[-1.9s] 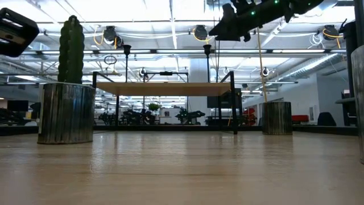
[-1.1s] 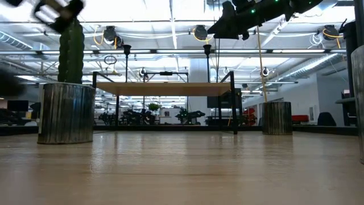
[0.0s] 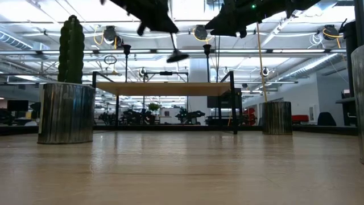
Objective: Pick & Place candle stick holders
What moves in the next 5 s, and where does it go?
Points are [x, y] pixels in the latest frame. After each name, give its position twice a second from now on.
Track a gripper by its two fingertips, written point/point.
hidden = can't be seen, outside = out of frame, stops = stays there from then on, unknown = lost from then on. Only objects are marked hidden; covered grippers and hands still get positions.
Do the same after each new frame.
black candlestick holder: [175, 43] [172, 52] [169, 61] [168, 66] stops
robot's left gripper: [178, 30]/[178, 30] [175, 60]/[176, 60] [172, 65]/[173, 65] [173, 66]/[173, 65] [170, 69]/[176, 67] [160, 38]/[167, 34] outside [114, 0]/outside [99, 17]/[89, 5] [66, 8]/outside [59, 41]/[36, 25]

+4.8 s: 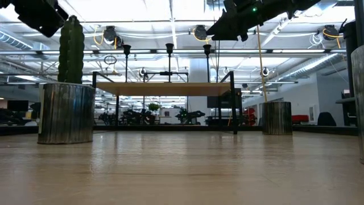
ribbed silver candle jar: [67, 113] [67, 113] [70, 110] [78, 101] [114, 67] [126, 62] [122, 69] stops
robot's left gripper: [61, 19]/outside [73, 68]/[59, 61] [70, 100]/[56, 97] [72, 95]/[71, 95] [132, 37]/[132, 37] [133, 53]/[133, 53] [131, 63]/[131, 62] [132, 62]/[133, 62] [132, 56]/[135, 55] [133, 37]/[136, 34] [136, 36]/[139, 34]
robot's right gripper: [208, 32]/[213, 37] [208, 32]/[213, 37] [208, 31]/[213, 37] [208, 31]/[213, 37] [208, 31]/[213, 37] [208, 32]/[213, 38] [208, 32]/[213, 38] [210, 36]/[214, 42] [220, 47]/[224, 51] [260, 69]/[264, 71] [274, 98]/[275, 97]

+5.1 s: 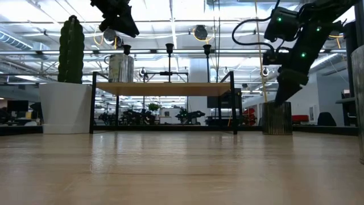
ribbed silver candle jar: [277, 118] [277, 118] [282, 110] [261, 91] [217, 71] [181, 58] [181, 66] [183, 69] stops
robot's left gripper: [136, 36]/[139, 34] [138, 34]/[141, 31] [138, 34]/[141, 31] [138, 33]/[141, 30] [143, 24]/[145, 21] [143, 22]/[145, 18] [144, 22]/[145, 18] [143, 22]/[145, 18] [143, 23]/[145, 19] [143, 23]/[145, 19] [140, 26]/[142, 23]
robot's right gripper: [274, 99]/[275, 98] [275, 101]/[275, 101] [272, 87]/[273, 87] [274, 53]/[274, 53] [205, 15]/[205, 15] [180, 42]/[180, 42] [180, 53]/[180, 53] [178, 58]/[179, 59] [180, 41]/[183, 44] [202, 60]/[206, 60] [198, 69]/[202, 69]

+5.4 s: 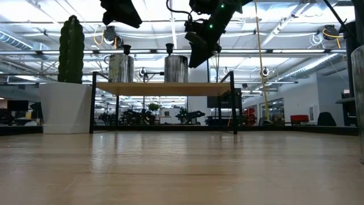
labeled silver candle jar: [361, 105] [361, 105] [361, 105] [361, 105] [361, 105] [360, 105] [358, 105] [344, 70] [225, 25] [208, 47] [211, 63]
robot's left gripper: [140, 26]/[142, 23] [139, 27]/[141, 23] [137, 30]/[139, 26] [132, 33]/[134, 30] [131, 34]/[133, 31] [131, 34]/[133, 31] [131, 34]/[133, 31] [132, 34]/[133, 31] [131, 34]/[133, 31] [132, 34]/[134, 31] [138, 29]/[140, 26]
robot's right gripper: [192, 65]/[196, 66] [202, 59]/[205, 60] [230, 22]/[232, 29] [299, 22]/[298, 33] outside outside outside [346, 37]/[345, 37] [213, 17]/[213, 17] [221, 47]/[221, 47] [221, 63]/[221, 63]

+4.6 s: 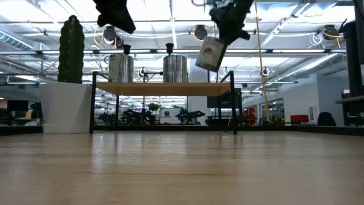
labeled silver candle jar: [211, 55] [211, 65] [210, 69] stops
robot's left gripper: [134, 33]/[135, 30] [139, 28]/[140, 25] [139, 28]/[140, 25] [139, 28]/[140, 25] [139, 28]/[140, 25] [124, 20]/[125, 17] [93, 8]/[92, 3] [89, 19]/[85, 14] [91, 32]/[88, 28] [93, 42]/[89, 38] [93, 44]/[89, 40]
robot's right gripper: [221, 53]/[221, 53] [218, 63]/[218, 63] [215, 67]/[216, 67] [213, 67]/[214, 67] [210, 60]/[214, 63] [227, 27]/[229, 32] [255, 10]/[253, 17] [276, 17]/[272, 23] [288, 26]/[283, 32] [288, 33]/[283, 39] [281, 50]/[277, 55]

